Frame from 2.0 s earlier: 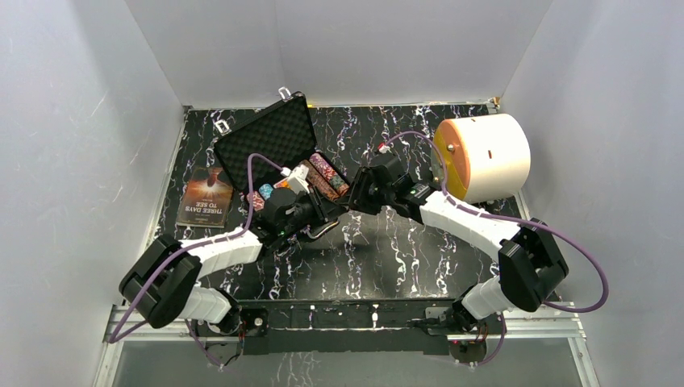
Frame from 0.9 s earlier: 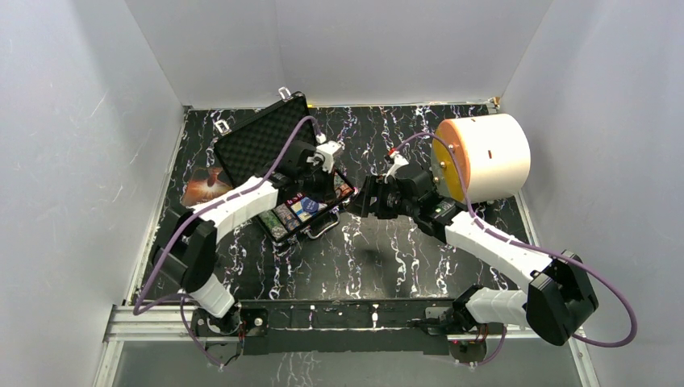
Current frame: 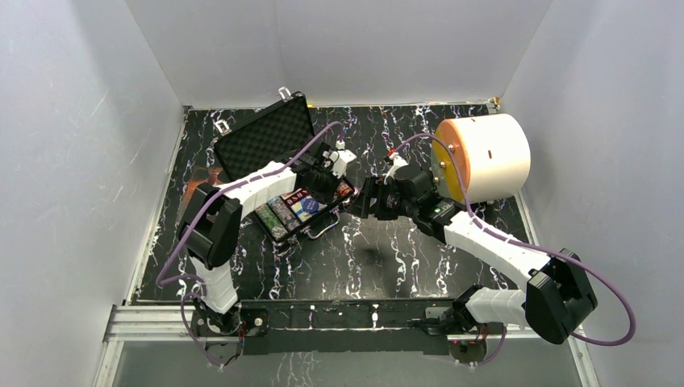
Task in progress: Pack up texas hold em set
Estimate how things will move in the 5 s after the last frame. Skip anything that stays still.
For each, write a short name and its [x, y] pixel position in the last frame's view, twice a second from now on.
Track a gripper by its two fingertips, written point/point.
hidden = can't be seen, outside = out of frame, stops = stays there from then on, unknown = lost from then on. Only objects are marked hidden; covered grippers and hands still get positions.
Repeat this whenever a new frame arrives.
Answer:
black poker set case: [283, 171] [283, 171] [283, 171] [283, 171] [286, 175] [290, 180] [294, 185] [298, 193] stops
robot's left gripper: [331, 199]/[332, 200] [332, 193]/[336, 197] [336, 195]/[336, 195] [337, 197]/[337, 197] [308, 142]/[328, 155] [254, 100]/[286, 108] [258, 113]/[284, 120] [284, 146]/[303, 151] [302, 158]/[316, 164] [319, 200]/[327, 200] [319, 202]/[324, 203]

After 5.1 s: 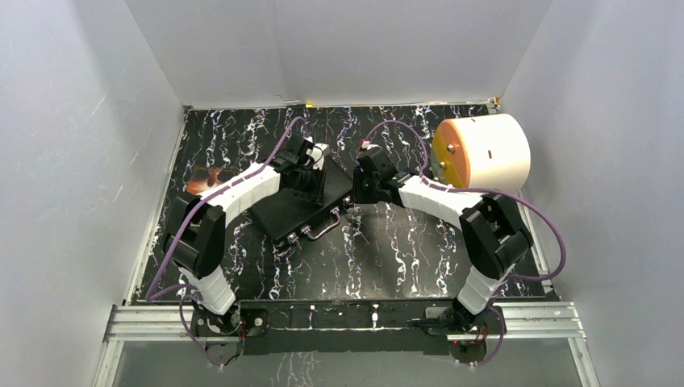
robot's left gripper: [319, 203]/[323, 204] [320, 203]/[323, 203] [322, 202]/[325, 202] [322, 202]/[325, 202] [286, 195]/[307, 196] [261, 219]/[278, 216] [265, 230]/[275, 228] stops
robot's right gripper: [352, 198]/[358, 198] [351, 204]/[356, 204] [349, 203]/[360, 202] [349, 200]/[360, 199] [343, 206]/[354, 204] [304, 221]/[314, 217] [299, 240]/[308, 236] [297, 240]/[306, 236] [292, 234]/[300, 231] [297, 239]/[300, 238] [297, 239]/[299, 238]

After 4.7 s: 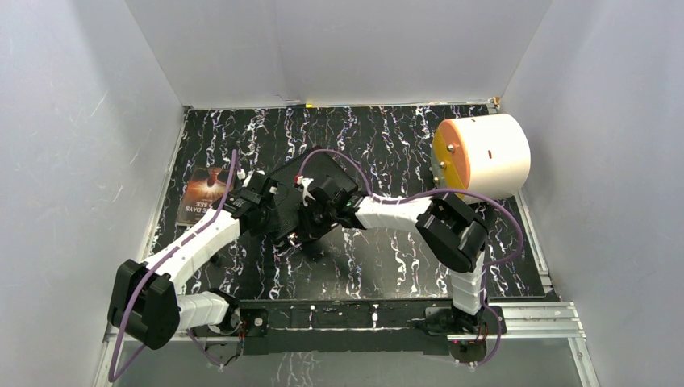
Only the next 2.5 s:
robot's left gripper: [268, 230]/[276, 228] [267, 229]/[276, 228] [264, 222]/[276, 219] [228, 195]/[262, 193] [161, 199]/[200, 191] unknown
robot's right gripper: [298, 240]/[300, 239] [297, 238]/[300, 237] [302, 235]/[314, 227] [350, 200]/[381, 188] [397, 172]/[436, 164] unknown

